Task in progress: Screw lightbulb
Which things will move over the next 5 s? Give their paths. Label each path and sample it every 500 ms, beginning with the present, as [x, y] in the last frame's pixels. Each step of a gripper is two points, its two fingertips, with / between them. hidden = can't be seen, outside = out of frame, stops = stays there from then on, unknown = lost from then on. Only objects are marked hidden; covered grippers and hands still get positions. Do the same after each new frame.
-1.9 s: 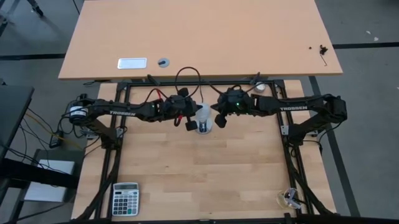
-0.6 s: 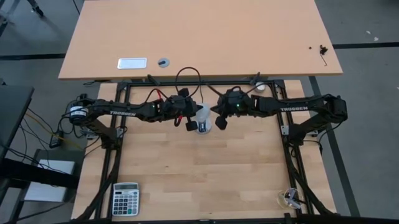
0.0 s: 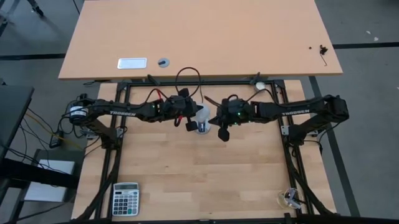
robot's right gripper: [209, 122]/[209, 121] [212, 109]/[212, 108] [212, 111]/[212, 111] [212, 109]/[212, 109] [211, 108]/[211, 108] [209, 109]/[209, 109] [208, 118]/[208, 118] [209, 109]/[209, 108] [206, 114]/[207, 114] stops

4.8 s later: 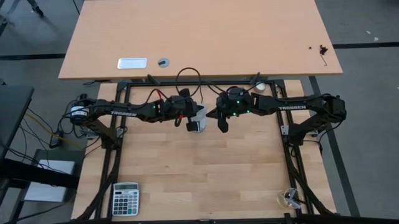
robot's left gripper: [203, 107]/[203, 107] [202, 103]/[202, 103] [196, 112]/[196, 112] [195, 126]/[195, 126] [194, 122]/[194, 122] [192, 119]/[192, 119] [189, 114]/[189, 114] [185, 110]/[185, 110] [180, 118]/[180, 118] [188, 124]/[188, 124] [186, 119]/[186, 119]
robot's right gripper: [207, 116]/[207, 116] [206, 114]/[206, 114] [205, 108]/[205, 108] [200, 104]/[200, 104] [199, 104]/[199, 104] [201, 106]/[201, 106] [203, 109]/[203, 109] [204, 106]/[204, 106] [200, 101]/[200, 101] [197, 104]/[197, 104] [199, 106]/[199, 106]

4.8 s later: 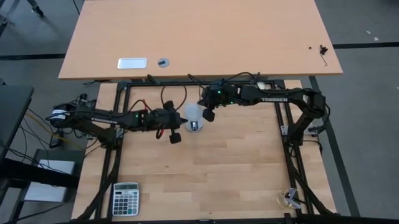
robot's left gripper: [187, 120]/[187, 120] [185, 116]/[185, 116] [182, 109]/[182, 109] [177, 117]/[177, 117] [185, 121]/[185, 121] [184, 116]/[184, 116] [182, 109]/[182, 109] [177, 110]/[177, 110] [181, 119]/[181, 119] [186, 120]/[186, 120] [185, 118]/[185, 118]
robot's right gripper: [198, 105]/[198, 105] [199, 110]/[199, 109] [202, 114]/[202, 113] [198, 103]/[198, 102] [196, 104]/[197, 103] [198, 107]/[198, 107] [198, 116]/[198, 116] [198, 110]/[198, 110] [195, 101]/[195, 101] [194, 101]/[194, 101] [195, 104]/[195, 104]

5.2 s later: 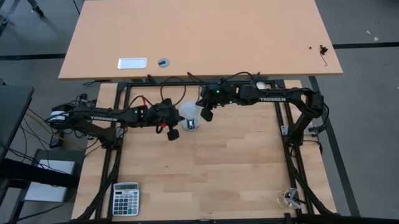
white light bulb: [190, 110] [189, 109] [190, 110] [191, 110] [199, 111] [209, 112] stops
round white lamp socket: [191, 123] [188, 121] [191, 121] [191, 121] [198, 123] [208, 123] stops
robot's left gripper: [184, 118]/[184, 118] [182, 110]/[182, 110] [179, 115]/[179, 115] [182, 114]/[182, 114] [189, 119]/[189, 119] [199, 123]/[199, 123] [199, 120]/[199, 120] [204, 126]/[204, 126] [205, 122]/[205, 122] [206, 121]/[206, 121] [211, 121]/[211, 121]
robot's right gripper: [196, 107]/[196, 106] [198, 116]/[198, 116] [198, 114]/[198, 114] [202, 115]/[202, 115] [213, 109]/[213, 108] [220, 107]/[220, 106] [218, 103]/[218, 103] [210, 101]/[210, 101] stops

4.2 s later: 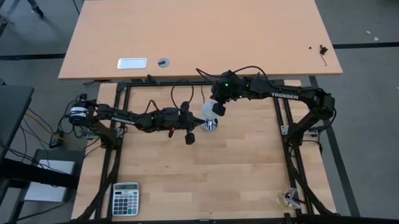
robot's left gripper: [205, 122]/[205, 122] [209, 121]/[209, 121] [210, 119]/[210, 119] [209, 118]/[209, 118] [208, 116]/[208, 116] [205, 110]/[205, 110] [204, 113]/[204, 113] [208, 116]/[208, 116] [206, 112]/[206, 112] [204, 105]/[204, 105] [203, 103]/[203, 103]
robot's right gripper: [211, 99]/[211, 98] [211, 98]/[212, 98] [213, 101]/[213, 101] [216, 103]/[216, 103] [219, 106]/[219, 106] [223, 106]/[223, 106] [219, 101]/[219, 100] [214, 102]/[214, 102] [216, 104]/[216, 104] stops

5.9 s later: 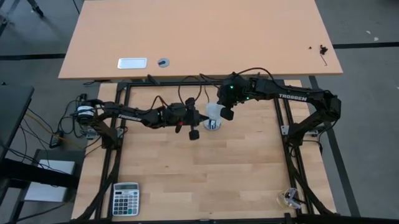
robot's left gripper: [208, 117]/[208, 117] [207, 114]/[207, 114] [205, 108]/[205, 108] [204, 104]/[204, 104] [208, 116]/[208, 116] [208, 117]/[208, 117] [207, 113]/[207, 113] [206, 109]/[206, 109] [204, 103]/[204, 103] [203, 102]/[203, 102] [199, 106]/[199, 106]
robot's right gripper: [218, 104]/[218, 104] [219, 107]/[219, 106] [219, 110]/[219, 110] [216, 107]/[216, 106] [215, 103]/[215, 103] [214, 105]/[214, 104] [215, 105]/[215, 105] [216, 107]/[216, 106] [216, 110]/[216, 110] [217, 107]/[217, 106] [227, 103]/[228, 103]

